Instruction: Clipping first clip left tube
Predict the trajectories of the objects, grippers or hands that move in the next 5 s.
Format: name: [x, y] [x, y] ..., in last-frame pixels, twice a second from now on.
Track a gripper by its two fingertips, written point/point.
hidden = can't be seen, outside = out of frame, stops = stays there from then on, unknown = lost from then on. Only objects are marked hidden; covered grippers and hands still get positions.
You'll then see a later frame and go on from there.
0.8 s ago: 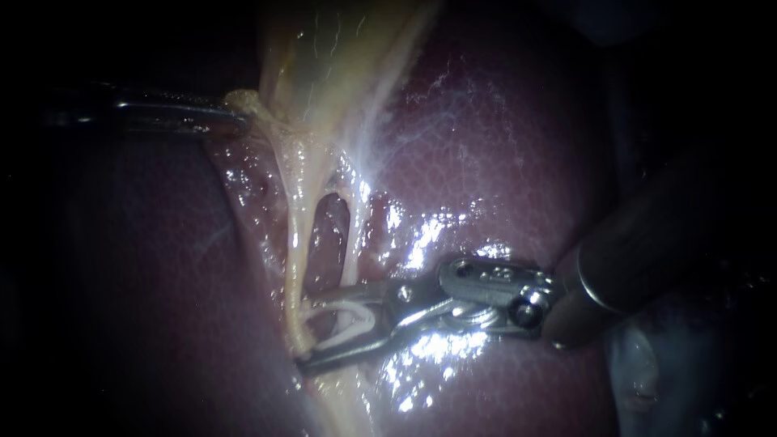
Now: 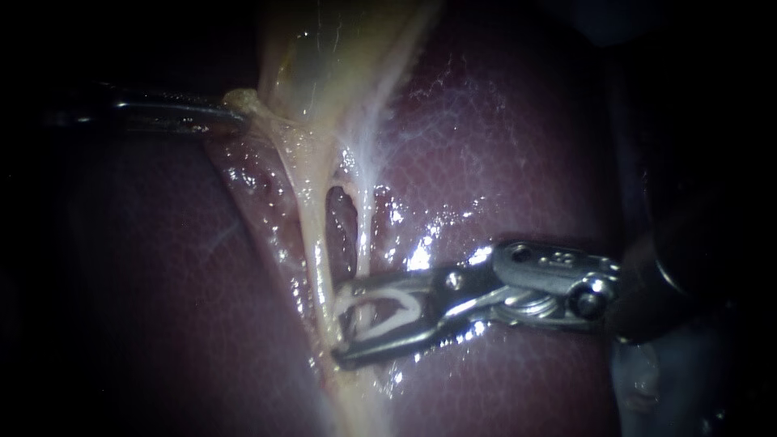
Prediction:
white surgical clip: [379, 314] [387, 307] [380, 301] [361, 305] [355, 310] [360, 313] [411, 306] [410, 300] [389, 308] [370, 319] [351, 331]
thin whitish tube (cystic artery): [363, 273] [359, 272] [344, 269] [331, 265] [329, 266] [334, 269] [361, 274] stops
right gripper: [340, 286]/[335, 359] [349, 280]/[346, 346] [342, 279]/[342, 336] [325, 282]/[325, 342] [317, 288]/[317, 350] [320, 292]/[324, 355] [366, 287]/[384, 348] [365, 281]/[380, 345] [348, 288]/[362, 351] [328, 300]/[343, 363] [308, 312]/[323, 376]

